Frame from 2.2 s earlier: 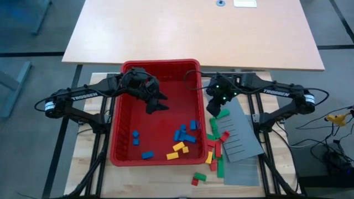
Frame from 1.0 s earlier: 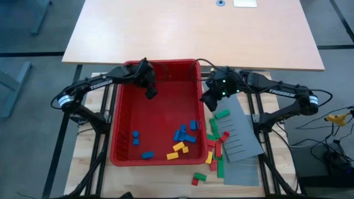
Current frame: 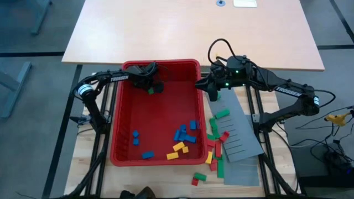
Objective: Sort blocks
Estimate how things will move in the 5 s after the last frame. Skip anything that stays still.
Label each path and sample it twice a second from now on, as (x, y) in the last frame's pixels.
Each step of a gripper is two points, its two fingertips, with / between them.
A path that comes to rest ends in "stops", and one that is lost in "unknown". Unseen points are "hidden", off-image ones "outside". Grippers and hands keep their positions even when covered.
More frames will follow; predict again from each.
small green block: (150, 91) (150, 91) (150, 91) hidden hidden hidden hidden hidden (152, 93) (152, 96) (153, 101)
left gripper: (157, 91)/(146, 88) (157, 91)/(146, 88) (156, 91)/(146, 88) (156, 92)/(147, 89) (156, 93)/(148, 89) (156, 95)/(149, 89) (156, 97)/(148, 90) (156, 95)/(149, 90) (156, 95)/(149, 90) (156, 98)/(149, 93) (157, 102)/(150, 98)

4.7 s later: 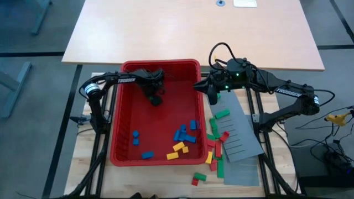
small green block: (152, 98) (154, 103) (156, 107) (157, 109) stops
left gripper: (155, 101)/(149, 95) (158, 104)/(150, 100) (160, 107)/(152, 104) (161, 108)/(153, 106) (162, 107)/(152, 105) (163, 108)/(151, 106) (164, 109)/(153, 107) (160, 109)/(150, 107) stops

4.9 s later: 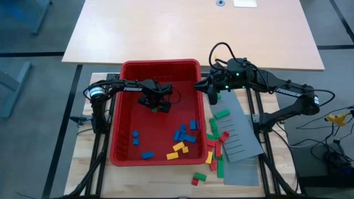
small green block: (154, 109) hidden hidden hidden hidden (195, 98) (199, 103) (199, 104) (196, 105) (189, 104) (184, 102)
left gripper: (158, 109)/(151, 107) (162, 106)/(157, 103) (166, 103)/(163, 99) (173, 101)/(172, 96) (185, 100)/(185, 95) (195, 102)/(197, 96) (199, 106)/(200, 101) (199, 107)/(200, 102) (196, 109)/(197, 103) (189, 107)/(190, 101) (184, 106)/(185, 99)
right gripper: (193, 86)/(211, 101) (193, 86)/(211, 101) (193, 86)/(211, 101) (198, 83)/(216, 99) (212, 73)/(228, 94) (222, 68)/(237, 91) (219, 79)/(227, 96) (212, 92)/(216, 103) (205, 98)/(211, 104) (201, 96)/(206, 102) (198, 94)/(202, 99)

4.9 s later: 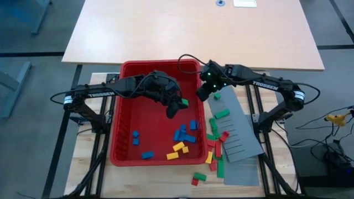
small green block: (184, 102) (185, 102) (189, 101) (194, 101) (194, 103) (193, 104) (194, 105) (197, 108) (201, 113) hidden hidden
left gripper: (184, 106)/(185, 99) (185, 105)/(186, 99) (189, 105)/(190, 99) (194, 105)/(195, 99) (194, 106)/(195, 100) (193, 108)/(194, 102) (194, 108)/(195, 102) (197, 111)/(199, 105) (201, 117)/(202, 111) (199, 119)/(199, 111) (194, 119)/(193, 108)
right gripper: (198, 94)/(202, 99) (196, 92)/(200, 98) (203, 86)/(209, 94) (211, 79)/(219, 90) (202, 86)/(208, 94) (193, 91)/(198, 97) (194, 87)/(202, 93) (200, 81)/(211, 90) (203, 79)/(215, 89) stops

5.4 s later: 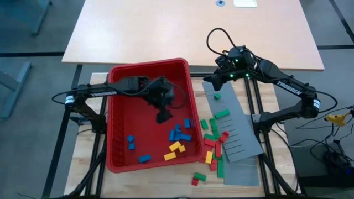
small blue cube: (131, 138) (131, 138) (131, 138) (129, 139) hidden (129, 139) hidden hidden (178, 111) (189, 111) (198, 121)
left gripper: (170, 116)/(170, 104) (149, 119)/(147, 107) (134, 129)/(131, 118) (131, 137)/(127, 128) (133, 140)/(127, 132) (132, 140)/(126, 136) (140, 136)/(136, 131) (148, 132)/(145, 126) (167, 121)/(166, 114) (188, 115)/(189, 108) (196, 117)/(197, 108)

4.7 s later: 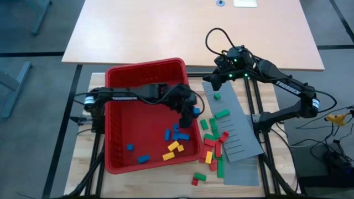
small blue cube: (196, 111) (199, 127) (202, 143) hidden hidden hidden hidden hidden hidden hidden hidden
long blue block: (168, 135) (168, 135) (168, 135) (167, 135) (167, 135) (167, 135) (167, 135) (167, 135) (166, 134) (165, 132) (173, 121)
left gripper: (195, 115)/(196, 108) (196, 119)/(197, 108) (196, 122)/(198, 107) (177, 118)/(177, 106) (173, 124)/(167, 116) (171, 130)/(163, 123) (171, 132)/(162, 127) (171, 134)/(163, 130) (170, 135)/(162, 131) (168, 133)/(162, 129) (175, 123)/(171, 118)

